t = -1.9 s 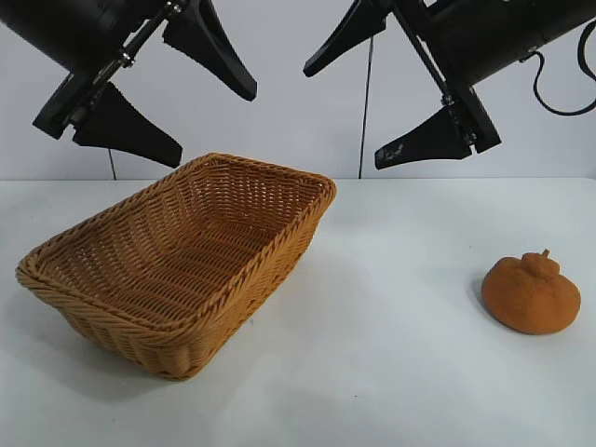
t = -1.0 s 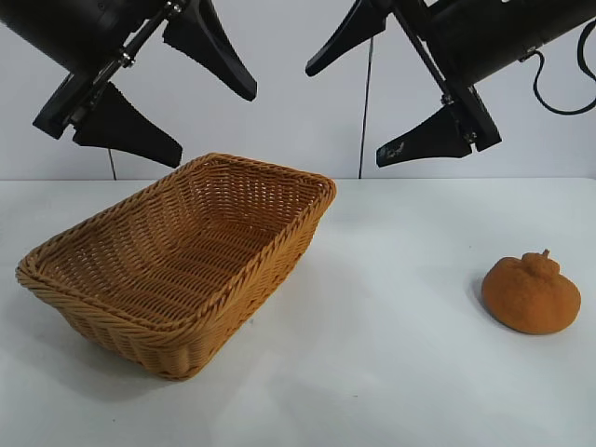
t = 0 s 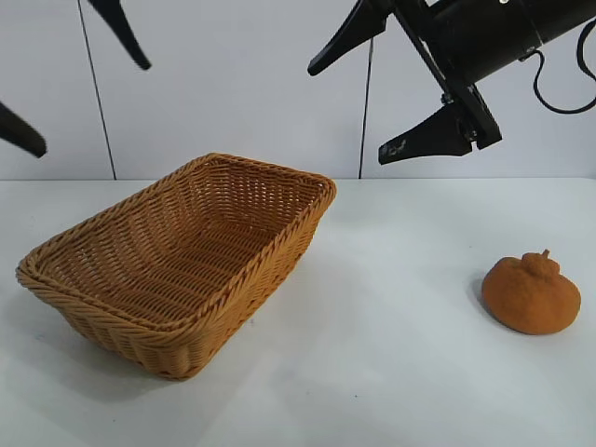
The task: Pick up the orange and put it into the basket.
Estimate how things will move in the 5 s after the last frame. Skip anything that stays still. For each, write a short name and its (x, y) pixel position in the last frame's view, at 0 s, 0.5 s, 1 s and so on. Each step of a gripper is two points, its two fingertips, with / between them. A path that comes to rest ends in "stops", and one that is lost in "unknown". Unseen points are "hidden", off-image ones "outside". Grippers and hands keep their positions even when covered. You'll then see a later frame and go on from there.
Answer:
brown wicker basket: (177, 264) (177, 264) (177, 264) (177, 264) (177, 264) (185, 230) (206, 206) (228, 222) (245, 232) (248, 262) (250, 279)
robot's left gripper: (63, 147)/(130, 96) (3, 282)/(78, 232) (45, 290)/(109, 241) (90, 371)/(145, 323) (101, 367)/(136, 337) (102, 338)/(110, 331) (91, 249)/(99, 243) (103, 234)/(111, 231) (118, 243)/(126, 241) (125, 288)/(133, 286) (102, 289)/(154, 275)

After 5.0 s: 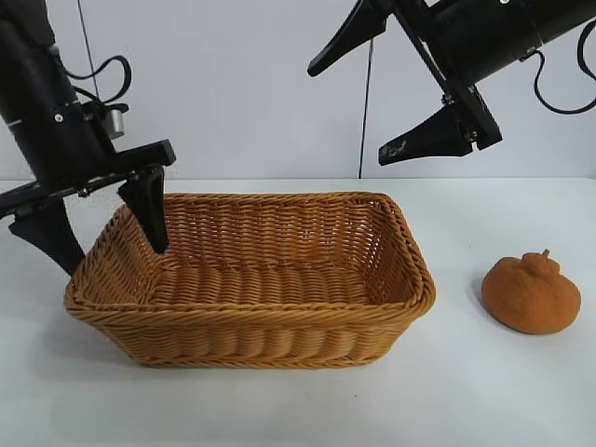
robot's left gripper: (101, 284)/(154, 270) (17, 152)/(72, 154) outside/(6, 151) outside outside stops
robot's right gripper: (323, 107)/(366, 159) (323, 107)/(366, 159) (323, 107)/(367, 159) (323, 108)/(367, 160) (323, 108)/(367, 160) (322, 109)/(366, 162) (318, 90)/(364, 144) (423, 121)/(486, 140) (524, 128)/(591, 145) (508, 226)/(573, 241) (517, 295)/(552, 303)

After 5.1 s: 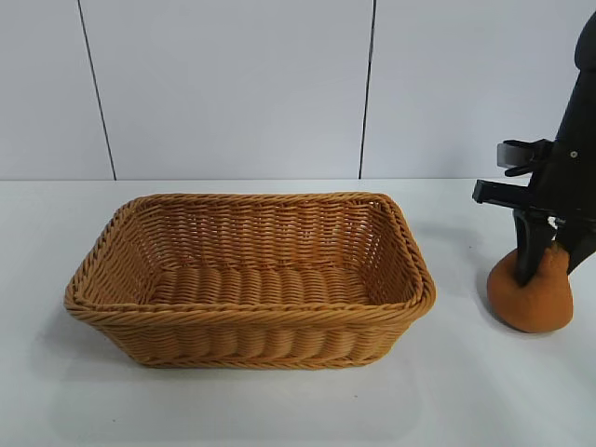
orange with knobby top: (531, 290) (534, 219) (466, 137) (295, 161) (247, 256) (244, 254) (250, 274) stops
robot's right gripper: (526, 298)/(546, 302) (539, 227)/(542, 228) (478, 129)/(481, 130) (299, 146)/(302, 147) (250, 268)/(252, 268) (245, 255)/(254, 257) (217, 167)/(280, 184) (343, 122)/(407, 113) (487, 115)/(551, 110) (568, 114)/outside outside

